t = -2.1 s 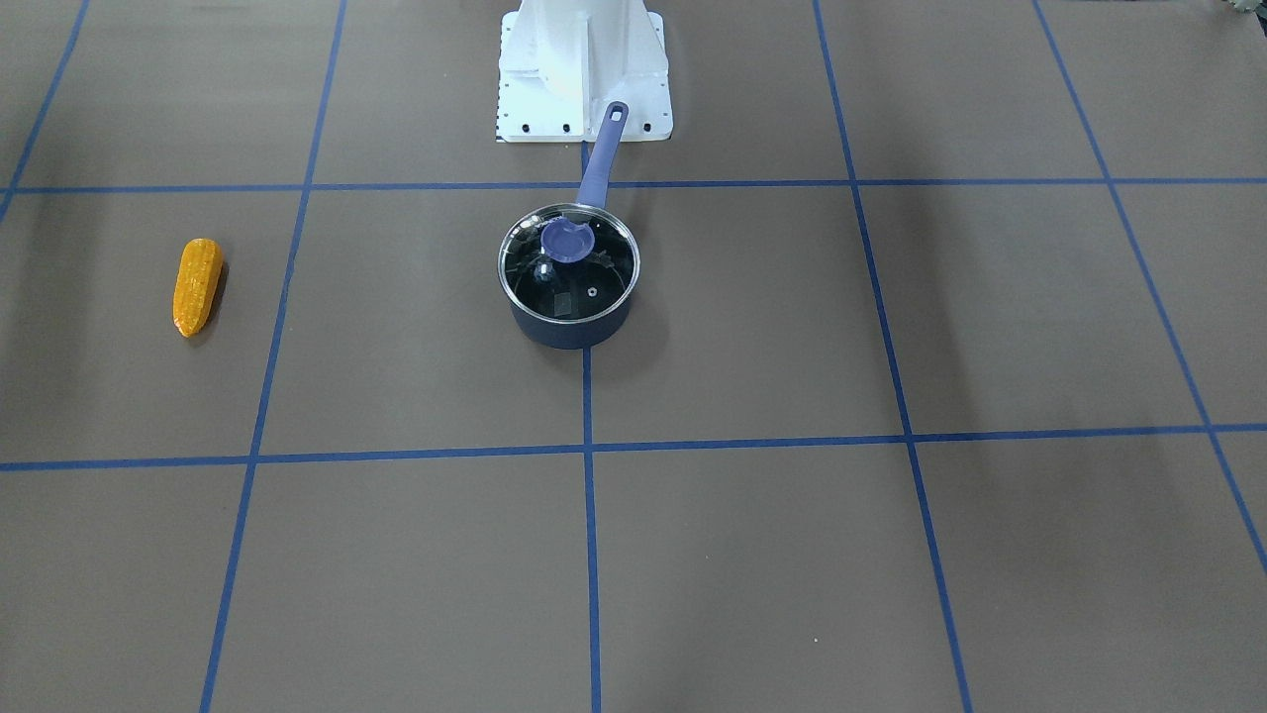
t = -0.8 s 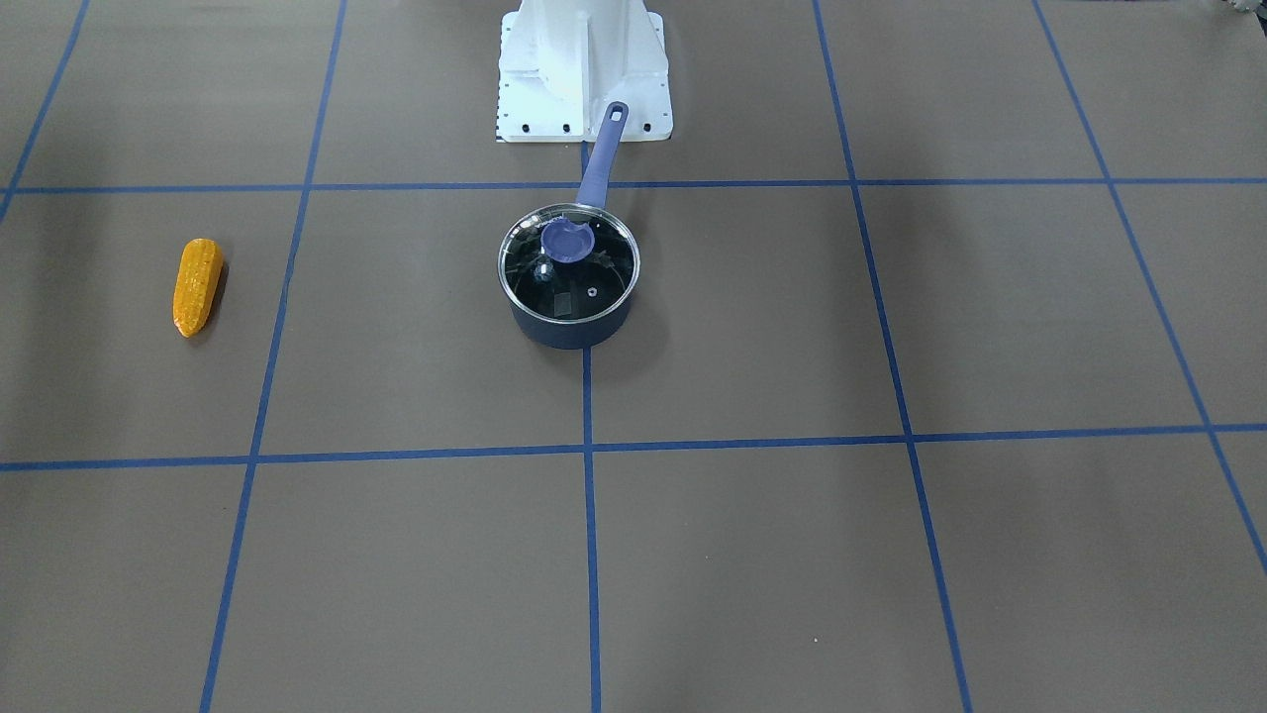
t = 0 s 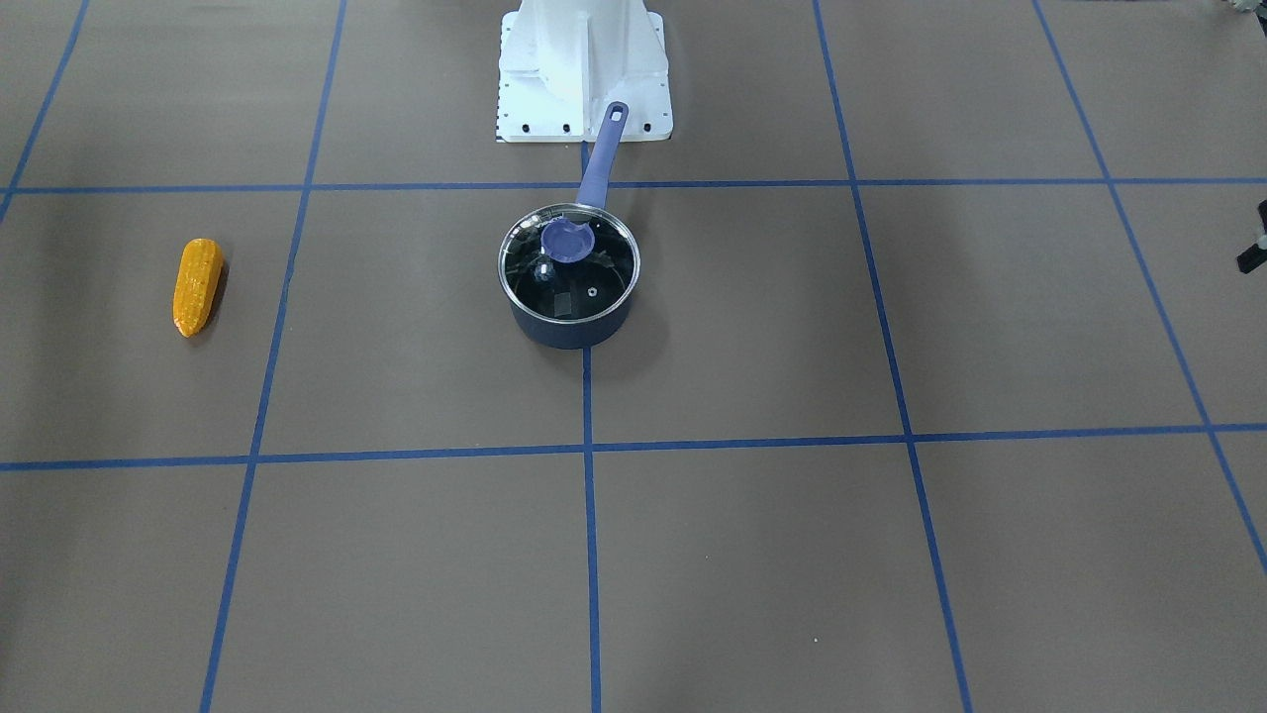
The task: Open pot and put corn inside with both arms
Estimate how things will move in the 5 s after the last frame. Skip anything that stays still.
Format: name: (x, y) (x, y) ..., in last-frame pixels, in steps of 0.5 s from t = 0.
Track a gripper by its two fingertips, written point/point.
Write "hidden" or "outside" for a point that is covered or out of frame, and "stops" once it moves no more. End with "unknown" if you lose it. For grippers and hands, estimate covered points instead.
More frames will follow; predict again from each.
glass lid with blue knob: (568, 261) (568, 261) (568, 261) (568, 261) (568, 261) (568, 261) (567, 261) (605, 261) (738, 261) (872, 260) (949, 270)
robot's left gripper: outside/(1251, 271) (1125, 347)/(1043, 313) (889, 336)/(808, 322) (696, 284)/(616, 282) (608, 258)/(532, 261) (597, 246)/(523, 249) (601, 247)/(530, 250) (586, 244)/(534, 245) (628, 207)/(574, 201) (871, 240)/(815, 225) (1027, 267)/(977, 242)

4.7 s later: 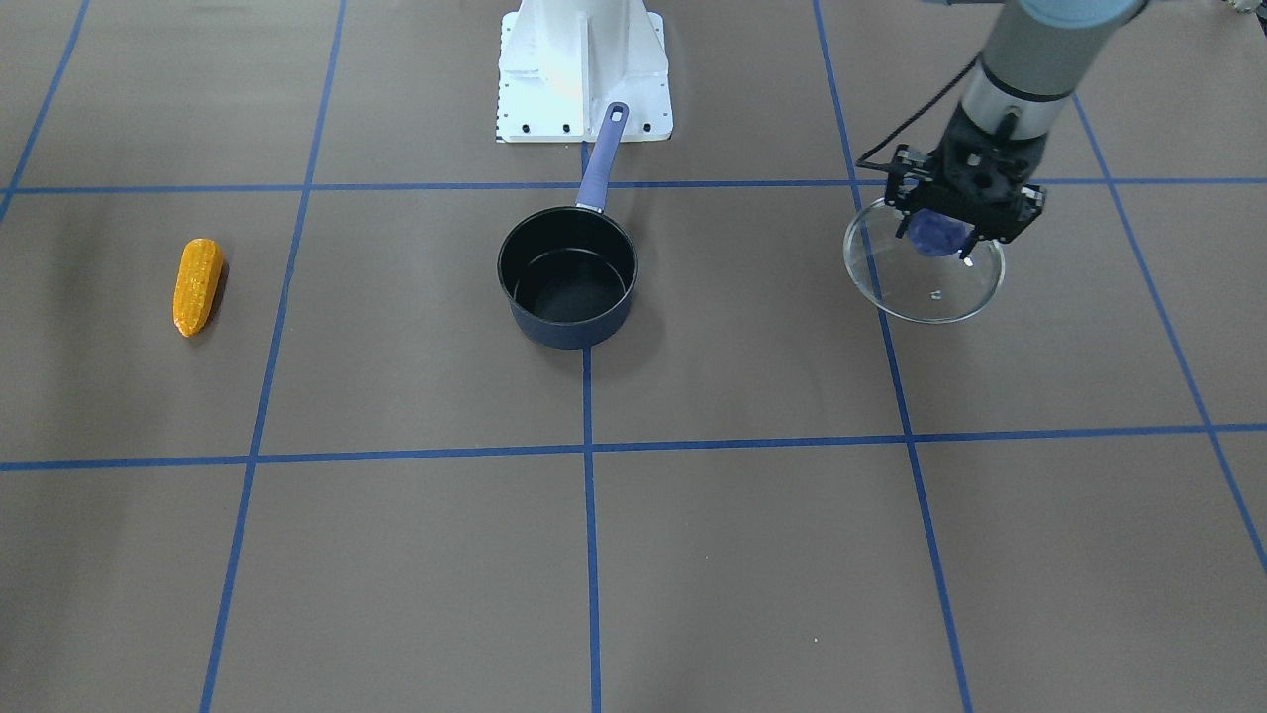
glass lid with blue knob: (925, 259) (966, 277) (1007, 295) (1035, 308) stops
robot's left gripper: (954, 254)/(899, 235) (1046, 279)/(1000, 252) (1066, 306)/(1024, 280) (1068, 313)/(1026, 287) (1088, 321)/(1027, 284) (1242, 328)/(1162, 303) outside outside outside outside outside
robot's right gripper: outside outside outside outside outside outside outside (140, 290)/(61, 298) (210, 277)/(137, 280) (216, 286)/(148, 289) (215, 294)/(182, 296)

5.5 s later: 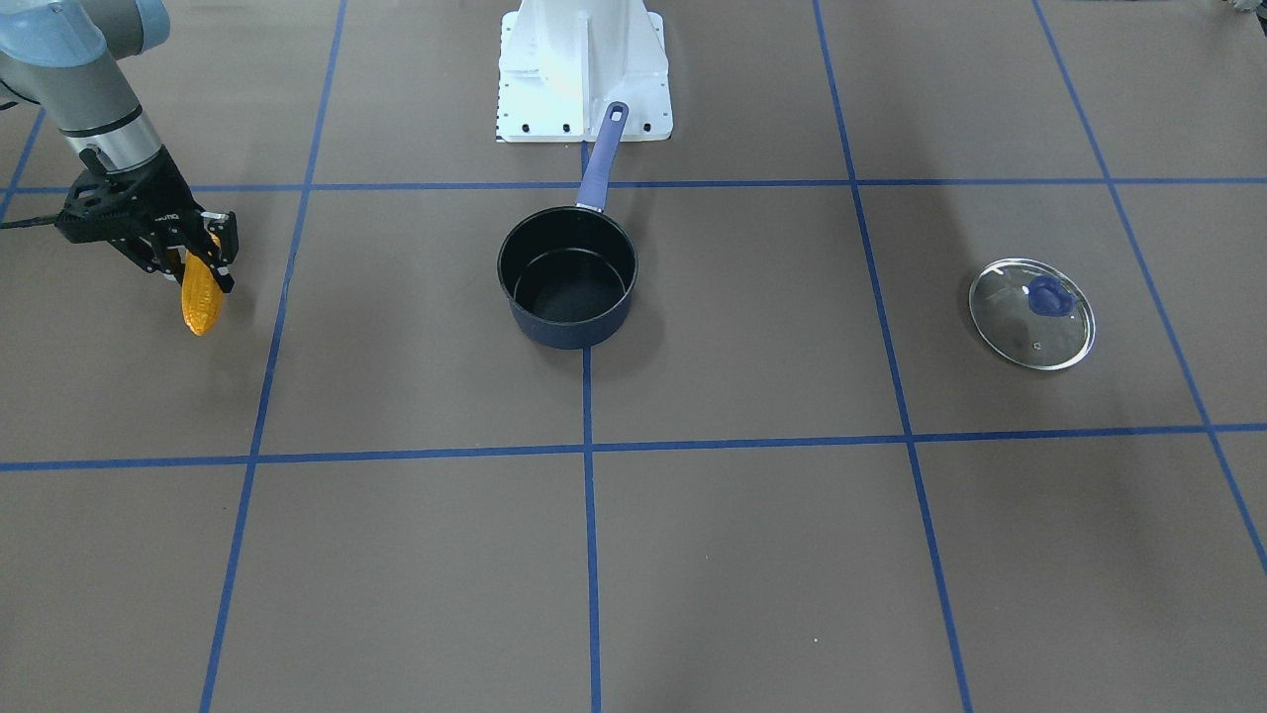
yellow corn cob: (200, 287) (285, 318) (367, 318) (447, 302) (527, 286) (550, 281) stops
robot's left gripper: outside outside outside/(1231, 237) outside/(1226, 233) outside/(1227, 230) outside/(1228, 223) outside/(1228, 205) outside/(1248, 222) outside outside outside
robot's right gripper: (230, 292)/(200, 295) (303, 332)/(269, 333) (445, 301)/(411, 301) (567, 259)/(536, 258) (599, 256)/(535, 255) (560, 298)/(484, 297) (305, 389)/(209, 393) outside outside outside outside

